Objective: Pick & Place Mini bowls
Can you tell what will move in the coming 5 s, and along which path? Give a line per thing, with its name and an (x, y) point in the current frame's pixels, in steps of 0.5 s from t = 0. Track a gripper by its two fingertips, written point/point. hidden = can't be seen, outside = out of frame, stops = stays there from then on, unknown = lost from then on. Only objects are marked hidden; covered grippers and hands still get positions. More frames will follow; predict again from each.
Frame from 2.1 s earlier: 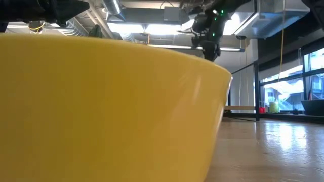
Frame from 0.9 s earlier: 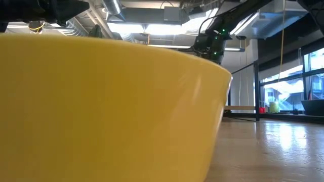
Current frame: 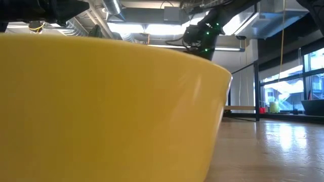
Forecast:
robot's right gripper: (197, 80)/(197, 79) (190, 77)/(190, 77) (194, 79)/(194, 79) (194, 80)/(194, 80) (193, 80)/(193, 80) (194, 80)/(194, 80) (194, 82)/(194, 82) (185, 66)/(185, 66) outside outside outside

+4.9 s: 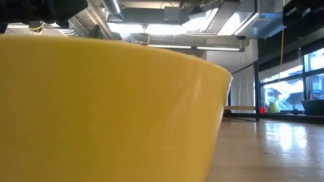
robot's left gripper: (86, 3)/(86, 3) (86, 3)/(86, 3) (89, 16)/(89, 16) outside outside (79, 26)/(68, 22) (38, 66)/(7, 62) (80, 43)/(68, 41) (76, 73)/(67, 71) (83, 90)/(75, 90) (83, 96)/(76, 96)
robot's right gripper: outside outside (256, 24)/(255, 24) (263, 16)/(263, 16) (264, 15)/(263, 15) (264, 15)/(263, 15) (265, 16)/(264, 16) (265, 16)/(264, 17) (265, 19)/(264, 20) stops

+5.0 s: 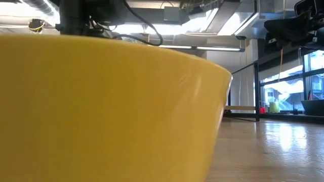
robot's left gripper: (83, 96)/(76, 96) (83, 96)/(78, 96) (82, 99)/(76, 99) (75, 99)/(74, 99) (87, 55)/(87, 55) outside (165, 30)/(165, 30) (160, 55)/(160, 55) (157, 62)/(157, 62) (155, 69)/(155, 69) (153, 79)/(153, 79)

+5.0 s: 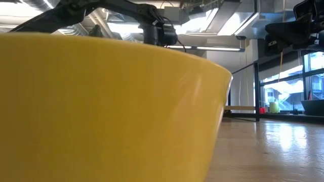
robot's left gripper: (153, 79)/(153, 79) (156, 74)/(156, 74) (158, 64)/(158, 64) (156, 81)/(156, 81) (160, 76)/(160, 76) (162, 58)/(162, 58) (150, 78)/(150, 78) (153, 80)/(153, 80) (159, 73)/(159, 73) (175, 70)/(175, 70) (177, 57)/(177, 57)

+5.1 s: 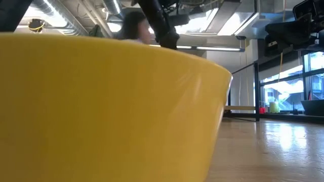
robot's left gripper: (177, 56)/(177, 56) (146, 23)/(146, 23) outside (84, 10)/(84, 10) (86, 31)/(86, 31) (81, 29)/(80, 29) (73, 14)/(61, 8) (73, 11)/(51, 1) (68, 15)/(67, 15) (72, 18)/(72, 18) (74, 13)/(73, 13)
robot's right gripper: (266, 23)/(265, 24) (266, 24)/(265, 25) (266, 24)/(265, 25) (265, 15)/(264, 15) (259, 19)/(259, 19) (259, 24)/(256, 26) (263, 20)/(252, 30) (263, 23)/(252, 33) (259, 27)/(256, 30) (258, 28)/(257, 29) (264, 13)/(263, 15)

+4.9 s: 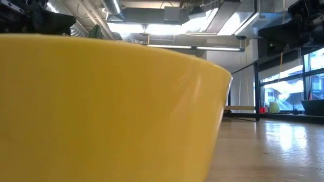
robot's left gripper: (74, 19)/(74, 19) (75, 14)/(73, 14) (74, 14)/(73, 13) (79, 20)/(78, 20) (80, 22)/(78, 20) (86, 28)/(79, 22) (84, 27)/(80, 25) (83, 27)/(83, 27) stops
robot's right gripper: (259, 27)/(259, 28) (266, 16)/(264, 18) (272, 13)/(269, 14) (272, 13)/(269, 14) (272, 16)/(269, 18) (273, 20)/(264, 26) (265, 25)/(260, 28) (263, 25)/(260, 27) stops

